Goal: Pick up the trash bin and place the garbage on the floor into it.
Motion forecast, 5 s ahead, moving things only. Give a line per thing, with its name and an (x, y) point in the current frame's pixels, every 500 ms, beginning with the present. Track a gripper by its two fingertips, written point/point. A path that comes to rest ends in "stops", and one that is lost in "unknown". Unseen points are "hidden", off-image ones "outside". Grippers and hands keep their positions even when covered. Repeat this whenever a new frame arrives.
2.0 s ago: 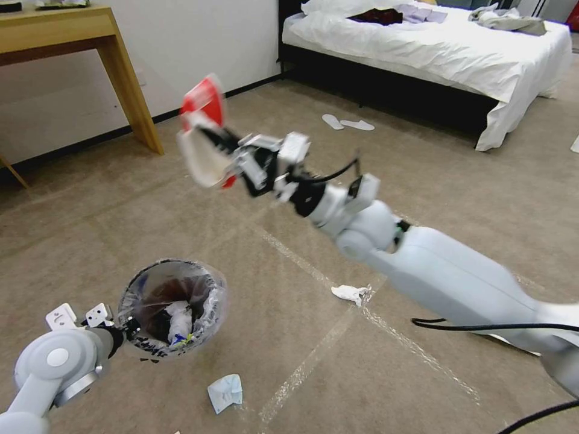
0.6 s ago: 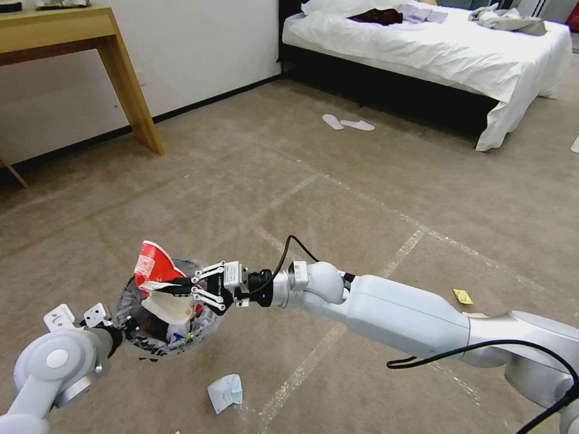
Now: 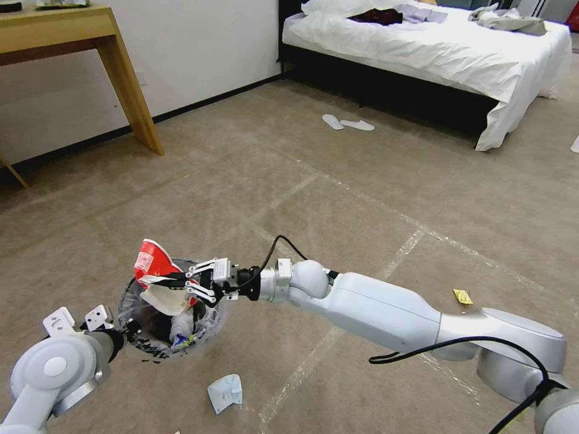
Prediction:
crushed red and white paper cup: (164, 278) (157, 283) (168, 316) (177, 314) stops
crumpled white tissue: hidden hidden hidden hidden hidden (349, 294) (349, 294) (349, 294) (349, 294) (350, 300) (355, 328)
robot's right gripper: (158, 280)/(158, 280) (152, 285)/(152, 286) (159, 275)/(154, 302) (168, 264)/(160, 313) (193, 187)/(171, 232) (301, 171)/(275, 205) (355, 222)/(333, 256) (430, 217)/(390, 226) (508, 245)/(452, 238) (488, 270)/(433, 265) (485, 260)/(430, 256)

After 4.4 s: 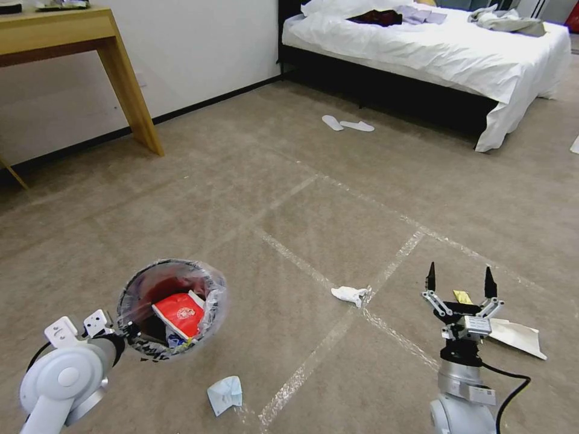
crumpled white tissue: (349, 294) (354, 322) (359, 351) (364, 381) (370, 414) (374, 433) stops
robot's right gripper: (489, 271)/(434, 266) (485, 261)/(431, 257) (484, 260)/(430, 256) (479, 261)/(426, 257) (473, 261)/(422, 258) (471, 262)/(428, 279) (454, 290)/(449, 330) (399, 344)/(416, 383) (389, 375)/(411, 414) (389, 416)/outside (383, 411)/outside

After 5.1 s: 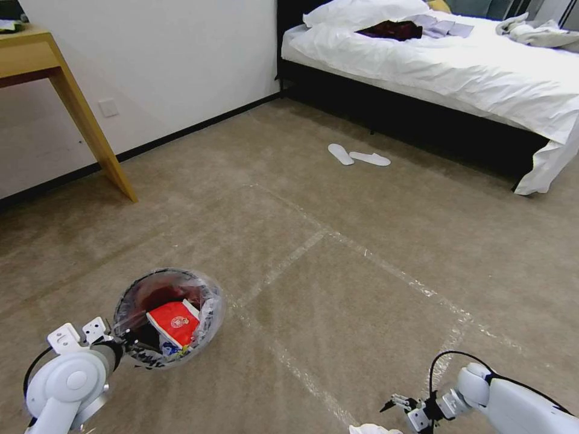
trash bin with plastic liner: (168, 318) (168, 318) (168, 318) (168, 317) (168, 316) (168, 315) (172, 313) (179, 310) (186, 308) stops
crushed red and white paper cup: (174, 323) (174, 323) (174, 322) (174, 322) (173, 321) (173, 320) (177, 318) (184, 316) (191, 314) stops
crumpled white tissue: (375, 433) (374, 433) (373, 433) (373, 433) (364, 374) (355, 315) (319, 277) (267, 254) (215, 242) (176, 269) (165, 287)
robot's left gripper: (133, 336)/(133, 335) (133, 335)/(133, 335) (132, 335)/(133, 335) (133, 335)/(133, 335) (133, 334)/(133, 334) (132, 332)/(133, 331) (133, 331)/(133, 331) (152, 322)/(152, 322) stops
robot's right gripper: (383, 409)/outside (381, 415)/outside (377, 416)/outside (375, 423)/outside (379, 430)/outside (358, 340)/(358, 340) (368, 243)/(368, 243) (295, 205)/(295, 205) (228, 238)/(228, 239) (184, 268)/(184, 268) (177, 280)/(177, 280)

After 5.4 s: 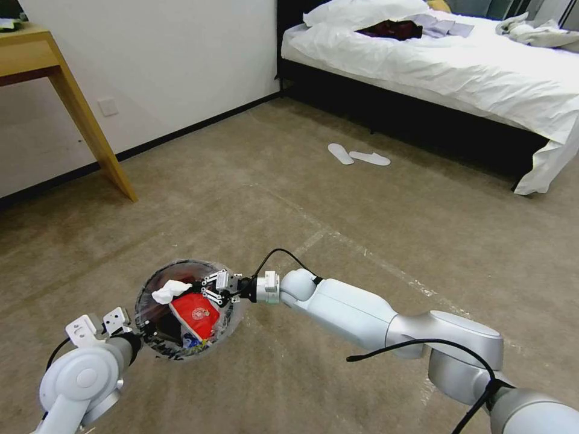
trash bin with plastic liner: (188, 309) (190, 313) (191, 313) (185, 309) (177, 312) (168, 317) (159, 321) (149, 325) (139, 333) stops
crushed red and white paper cup: (195, 316) (195, 319) (191, 319) (187, 316) (179, 320) (170, 325) (162, 329) (153, 333) (142, 340) stops
crumpled white tissue: (171, 291) (180, 302) (204, 318) (202, 313) (196, 315) (188, 321) (180, 324) (172, 329) (161, 335) stops
robot's left gripper: (155, 326)/(155, 325) (155, 326)/(155, 326) (155, 325)/(155, 325) (149, 325)/(149, 325) (144, 329)/(145, 329) (133, 339)/(133, 338) (124, 345)/(124, 345) (111, 352)/(111, 352) (98, 360)/(98, 360) stops
robot's right gripper: (183, 285)/(183, 285) (185, 290)/(184, 302) (185, 283)/(181, 317) (184, 241)/(176, 283) (272, 129)/(239, 158) (450, 171)/(408, 171) (501, 238)/(451, 232) (484, 258)/(434, 254) (481, 263)/(431, 260) (478, 265)/(429, 262) (475, 266)/(427, 262)

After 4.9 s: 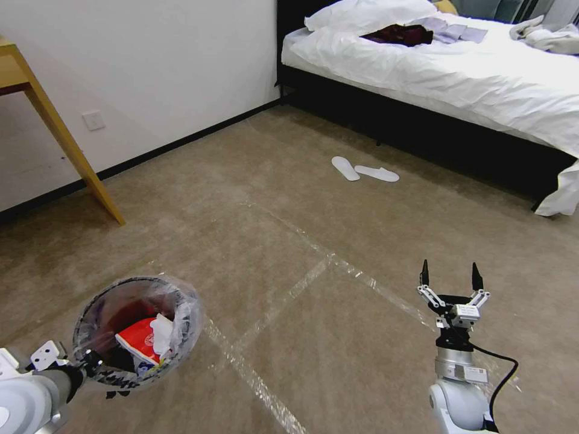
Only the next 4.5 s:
trash bin with plastic liner: (138, 333) (138, 335) (147, 336) (156, 336) (159, 335) (160, 333) (161, 331) (163, 329) (166, 328) (169, 326)
crushed red and white paper cup: (142, 339) (141, 342) (150, 342) (159, 342) (162, 341) (163, 339) (164, 338) (166, 336) (169, 334) (171, 332)
crumpled white tissue: (161, 334) (161, 336) (170, 337) (178, 337) (181, 336) (181, 334) (182, 332) (184, 331) (186, 329) (189, 328)
robot's left gripper: (101, 360)/(101, 359) (100, 361)/(100, 361) (103, 365)/(103, 364) (118, 359)/(119, 359) (123, 356)/(123, 355) (124, 354)/(125, 354) (123, 353)/(123, 352) (128, 352)/(128, 352) (130, 350)/(130, 350) (131, 347)/(132, 347)
robot's right gripper: (476, 266)/(427, 263) (475, 265)/(426, 261) (476, 265)/(427, 261) (473, 265)/(425, 261) (469, 264)/(421, 260) (464, 262)/(416, 259) (460, 262)/(413, 258) (459, 263)/(412, 260) (459, 261)/(412, 257) (463, 258)/(416, 254)

